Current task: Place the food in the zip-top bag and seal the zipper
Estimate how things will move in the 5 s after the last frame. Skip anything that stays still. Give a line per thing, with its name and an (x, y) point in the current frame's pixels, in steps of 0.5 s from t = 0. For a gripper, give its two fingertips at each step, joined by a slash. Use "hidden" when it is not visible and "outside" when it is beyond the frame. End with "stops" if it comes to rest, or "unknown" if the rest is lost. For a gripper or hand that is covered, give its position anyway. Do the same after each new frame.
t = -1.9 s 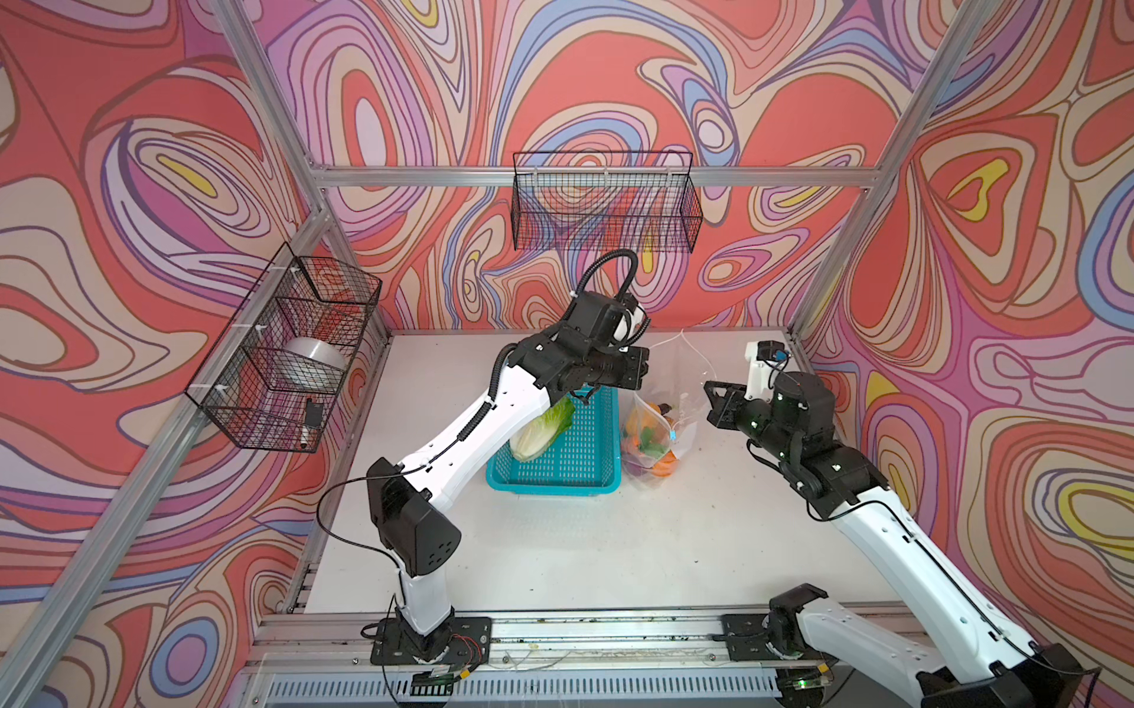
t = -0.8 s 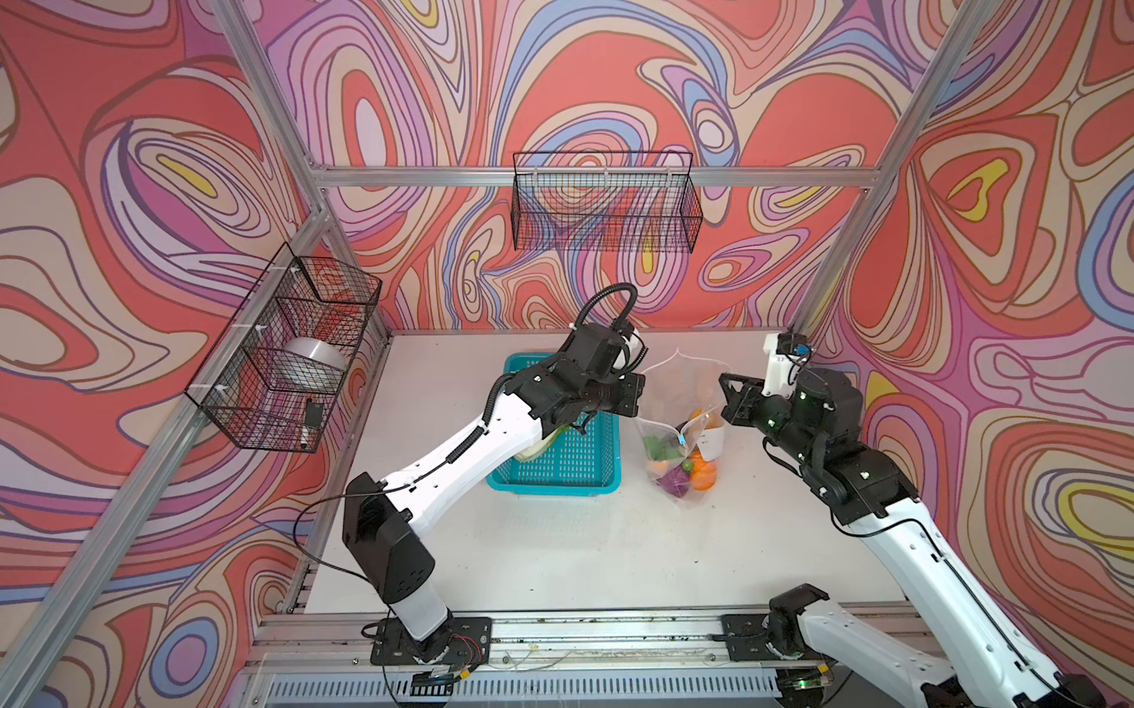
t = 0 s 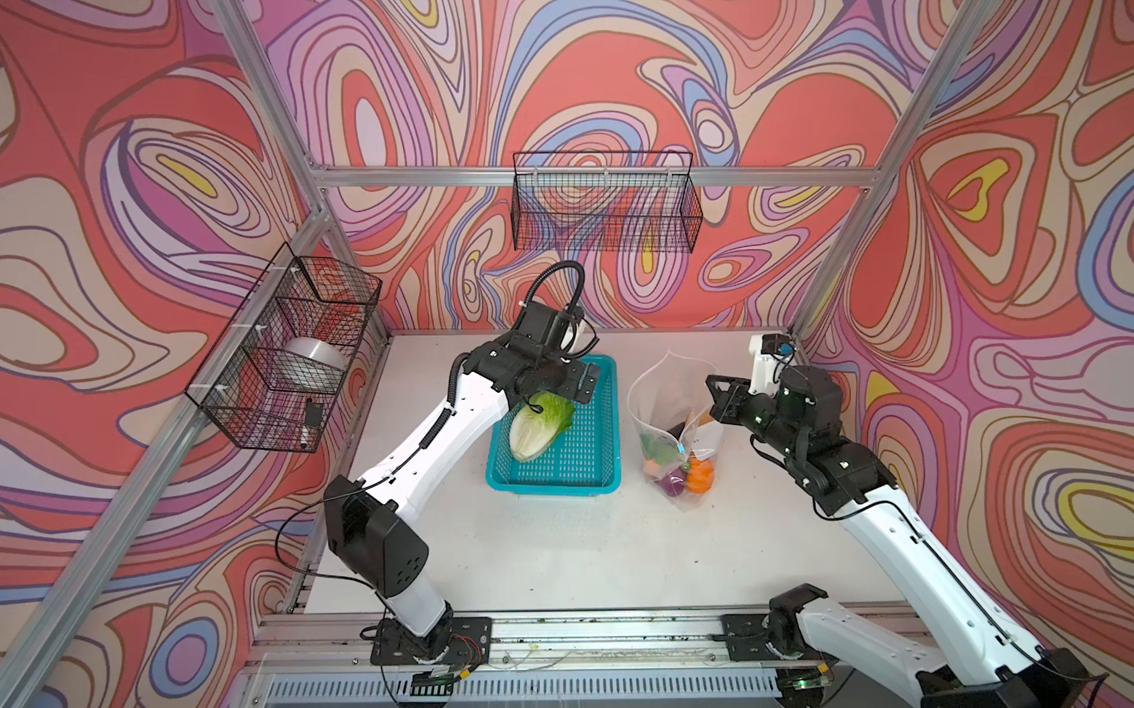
green napa cabbage: (542, 427) (542, 427) (543, 427) (544, 428) (547, 416) (568, 388) (619, 364) (661, 347) (682, 350) (689, 364) (688, 379)
robot's left gripper: (552, 364)/(594, 381) (534, 403)/(570, 422) (526, 412)/(561, 430) (530, 419)/(564, 436) (542, 420)/(560, 427) (555, 370)/(574, 374) (614, 346)/(631, 348) (652, 336)/(670, 340) (682, 347)/(700, 352) (683, 362)/(703, 369) (668, 366)/(715, 385)

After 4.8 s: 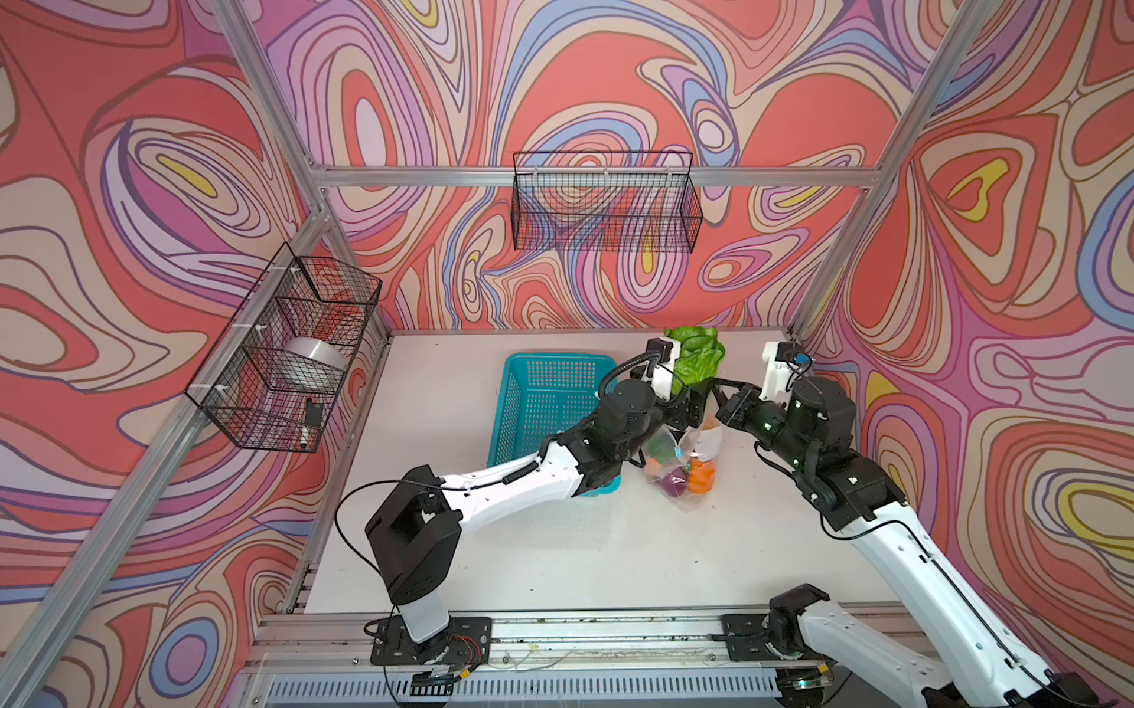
clear zip-top bag: (682, 434) (680, 434) (677, 434) (677, 434) (676, 432) (672, 426) (664, 425) (660, 425) stops
green napa cabbage: (691, 373) (684, 388) (668, 421) (668, 422) (668, 423) (668, 421) (662, 423) (658, 423) (655, 422) stops
orange carrot: (700, 473) (700, 474) (703, 474) (704, 474) (702, 473) (688, 469) (674, 470) stops
purple onion: (673, 481) (672, 480) (677, 480) (677, 480) (675, 480) (664, 480) (650, 480) (645, 480) stops
yellow-orange potato: (703, 430) (702, 432) (696, 450) (696, 450) (688, 453) (651, 467) (638, 466) (633, 466) stops
robot's left gripper: (673, 366)/(714, 381) (660, 364)/(709, 384) (614, 356)/(655, 364) (602, 394)/(634, 398) (627, 399)/(628, 399) (646, 389)/(646, 389) (630, 387)/(630, 387) (605, 383)/(637, 385) (618, 377)/(635, 379) (635, 368)/(635, 368) (633, 368)/(633, 368)
robot's right gripper: (712, 381)/(712, 382) (712, 381)/(712, 381) (712, 381)/(712, 381) (711, 381)/(712, 381) (713, 382)/(713, 382) (714, 378)/(715, 378) (704, 376)/(705, 376) (703, 379)/(703, 380) (687, 381)/(687, 381) (679, 383)/(693, 381) (650, 434)/(663, 427)

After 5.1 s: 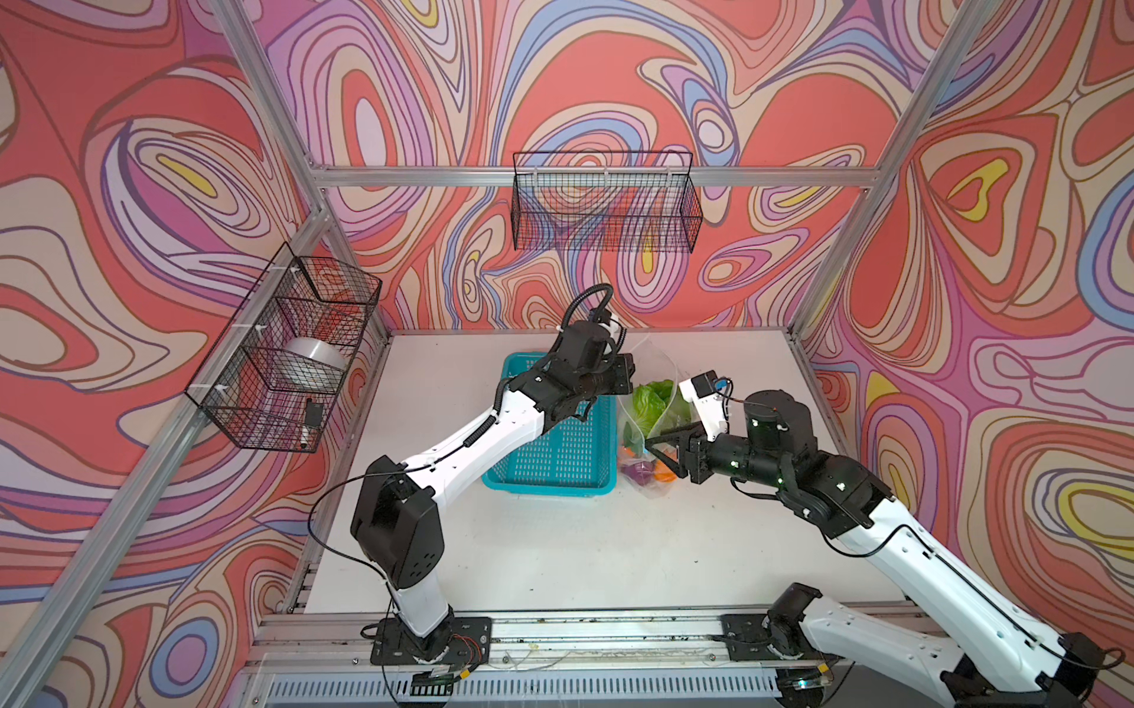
clear zip-top bag: (654, 418) (653, 418) (651, 418) (649, 418) (642, 414) (634, 411) (636, 419) (638, 430) stops
green napa cabbage: (656, 412) (653, 412) (651, 412) (649, 411) (640, 411) (631, 413) (632, 420) (634, 432) stops
orange carrot: (666, 467) (664, 466) (663, 466) (664, 466) (654, 458) (644, 450) (646, 453) (647, 455) (646, 457) (646, 457) (666, 453)
purple onion: (643, 473) (643, 473) (644, 473) (646, 473) (650, 467) (654, 462) (656, 464) (657, 470) (656, 475) (654, 475) (677, 462)
dark eggplant: hidden hidden hidden hidden hidden (619, 461) (621, 464) (622, 470) (621, 472) (621, 471) (640, 473)
yellow-orange potato: (631, 457) (632, 452) (632, 453) (631, 458) (646, 452) (663, 444) (664, 446) (667, 451) (667, 456) (664, 462) hidden
robot's left gripper: (634, 367)/(634, 367) (633, 367)/(633, 367) (632, 369)/(632, 369) (631, 371)/(631, 371) (614, 385)/(614, 385) (593, 391)/(595, 390) (598, 352)/(631, 368) (662, 367)/(670, 386) (664, 382)/(669, 401) (671, 387)/(674, 399) (675, 399)/(676, 405)
robot's right gripper: (646, 444)/(661, 436) (643, 462)/(661, 453) (653, 441)/(665, 436) (651, 432)/(651, 432) (676, 412)/(676, 412) (665, 398)/(665, 397) (666, 413)/(667, 412) (666, 403)/(667, 402) stops

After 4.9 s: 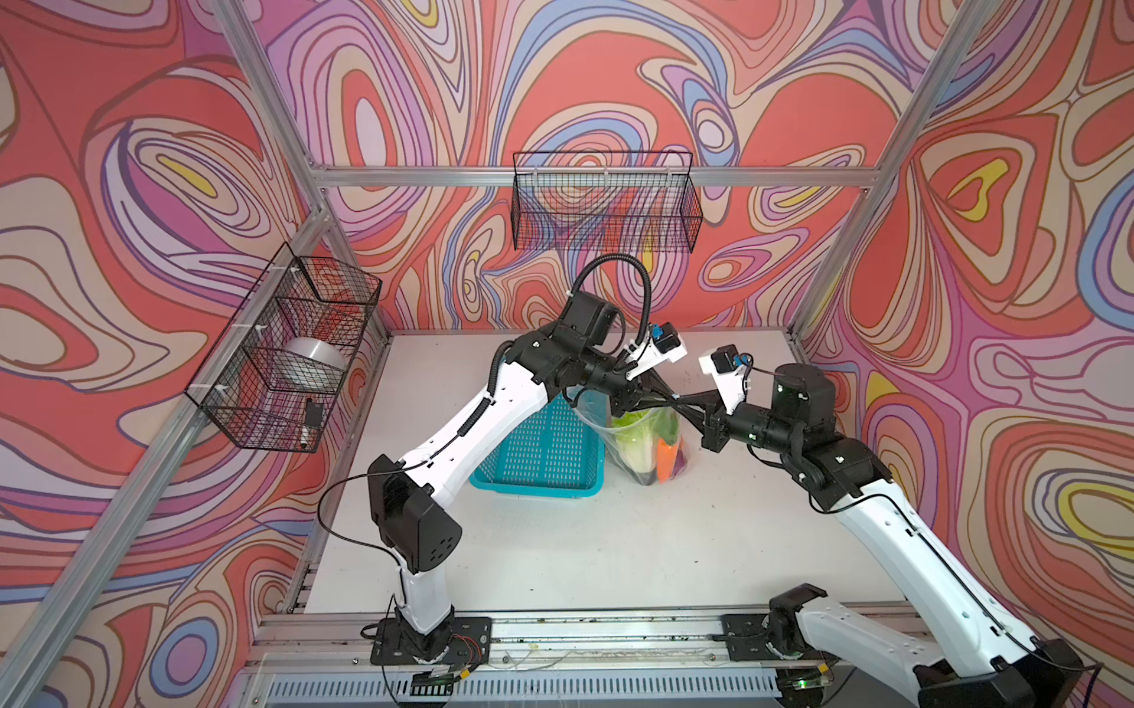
purple onion: (677, 462) (677, 463) (678, 465) (679, 468) (679, 475) (680, 485) stops
robot's left gripper: (674, 399)/(675, 405) (677, 400)/(678, 402) (678, 401)/(679, 403) (678, 399)/(678, 401) (675, 398)/(676, 400) (647, 387)/(647, 389) (649, 389)/(650, 390) (659, 396)/(659, 398) (659, 396)/(659, 398) (660, 393)/(660, 395) (667, 388)/(668, 390)
robot's right gripper: (672, 402)/(673, 401) (674, 403)/(674, 402) (679, 405)/(679, 404) (683, 404)/(683, 404) (687, 402)/(688, 401) (713, 374)/(714, 374) (687, 381)/(697, 372) (669, 388)/(676, 380) (664, 399)/(671, 390) (670, 394)/(670, 394) (685, 388)/(685, 388)

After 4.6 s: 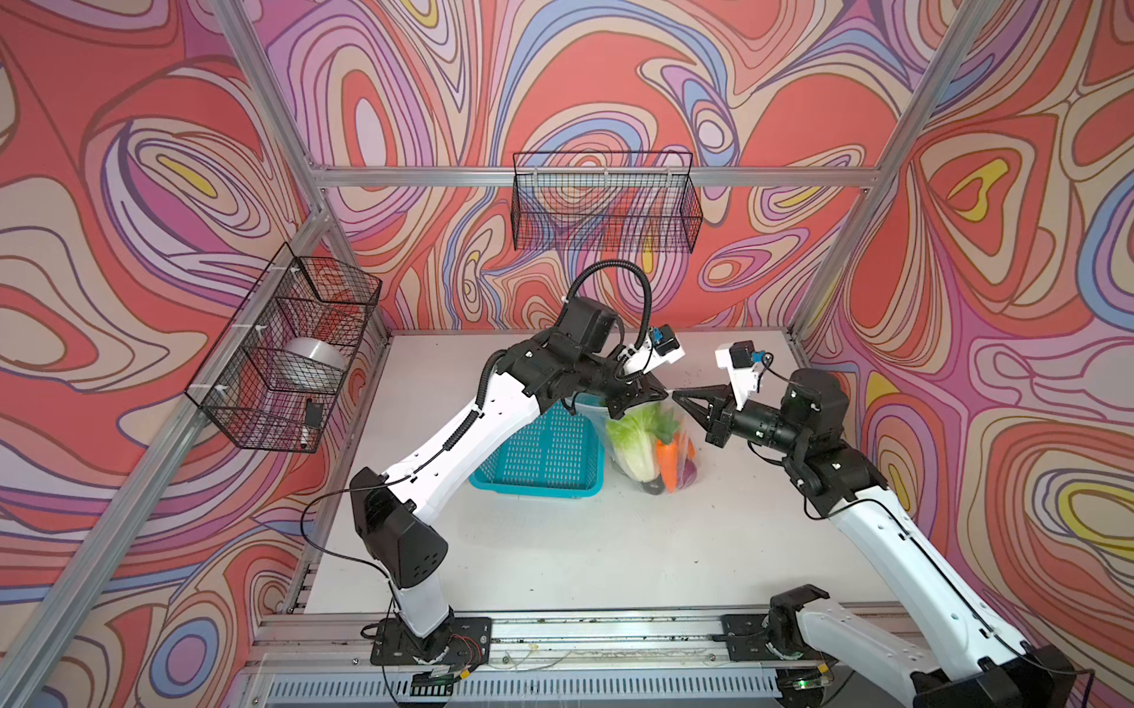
clear zip-top bag: (645, 441) (641, 445) (648, 439) (647, 439) (647, 439) (647, 439) (647, 438) (647, 437) (647, 437) (652, 439) (665, 455)
green napa cabbage: (638, 441) (639, 450) (644, 442) (641, 441) (641, 442) (640, 444) (642, 445) (645, 446) (644, 445) (643, 444) (660, 462)
orange carrot: (668, 457) (672, 464) (678, 450) (677, 453) (677, 453) (675, 453) (678, 453) (682, 453) (682, 453) (684, 456) (704, 472)
yellow-orange potato: (686, 451) hidden hidden hidden hidden hidden hidden hidden hidden hidden (634, 479)
robot's left gripper: (663, 392)/(664, 394) (666, 388)/(667, 390) (656, 393)/(656, 394) (635, 394)/(636, 396) (615, 401)/(616, 403) (594, 406)/(595, 408) (586, 412)/(588, 414) (576, 417)/(577, 418) (572, 419)/(574, 420) (576, 402)/(578, 403) (590, 426)/(591, 428)
robot's right gripper: (675, 393)/(675, 392) (686, 387)/(686, 387) (692, 386)/(692, 386) (696, 387)/(697, 387) (698, 389)/(699, 389) (700, 390)/(700, 390) (707, 388)/(707, 388) (711, 387)/(711, 387) (709, 389)/(710, 388) (722, 388)/(722, 388) (732, 399)/(733, 399)

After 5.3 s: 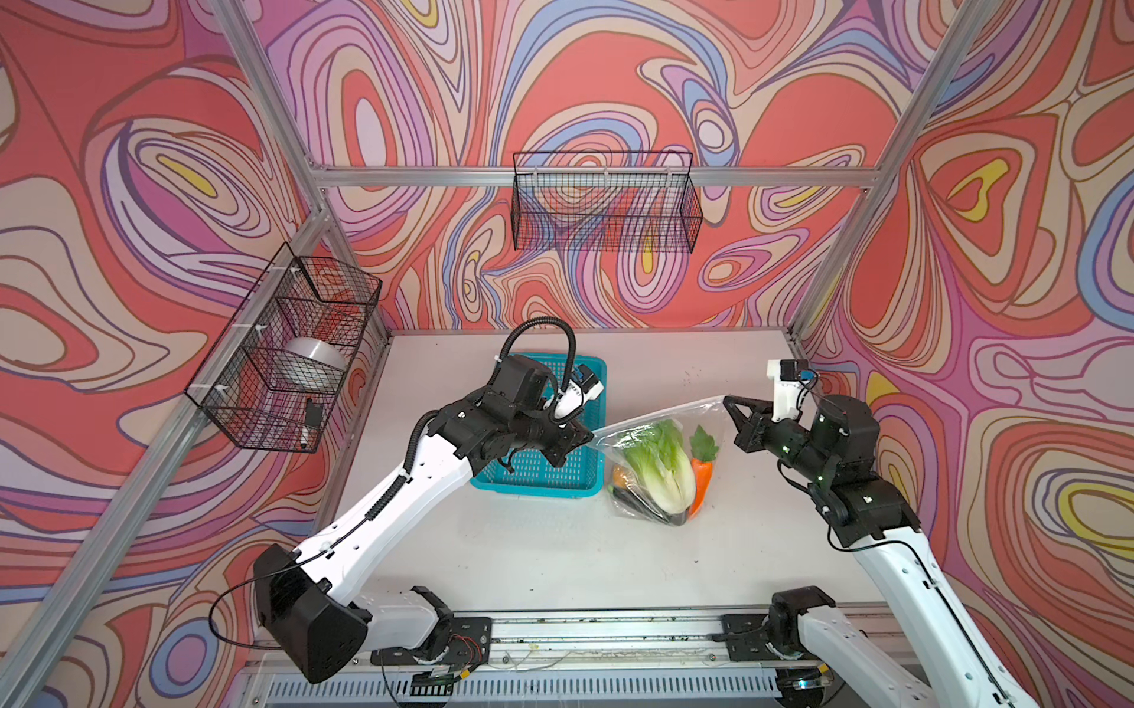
clear zip-top bag: (661, 460) (659, 460) (671, 463) (674, 472) (667, 458) (660, 441) stops
green napa cabbage: (659, 467) (659, 467) (663, 471) (669, 478) (667, 457) (660, 433) stops
orange carrot: (702, 473) (702, 473) (709, 478) (712, 493) (706, 477) (694, 453) stops
dark eggplant: (649, 506) (649, 506) (652, 505) (654, 522) (654, 507) (648, 478) stops
robot's left gripper: (588, 435)/(589, 436) (584, 432)/(585, 433) (603, 438)/(604, 440) (608, 429)/(609, 431) (581, 384)/(619, 409) (508, 401)/(554, 410) (448, 414)/(496, 410) (399, 437)/(445, 420) (403, 451)/(446, 436) (422, 445)/(463, 438) (427, 432)/(468, 427)
robot's right gripper: (727, 399)/(728, 399) (725, 400)/(725, 400) (742, 409)/(742, 409) (741, 417)/(741, 417) (730, 393)/(730, 394) (714, 379)/(715, 379) (702, 366)/(730, 377) (743, 378)/(784, 393) (729, 424)/(768, 436) (723, 413)/(762, 419) (721, 411)/(760, 416)

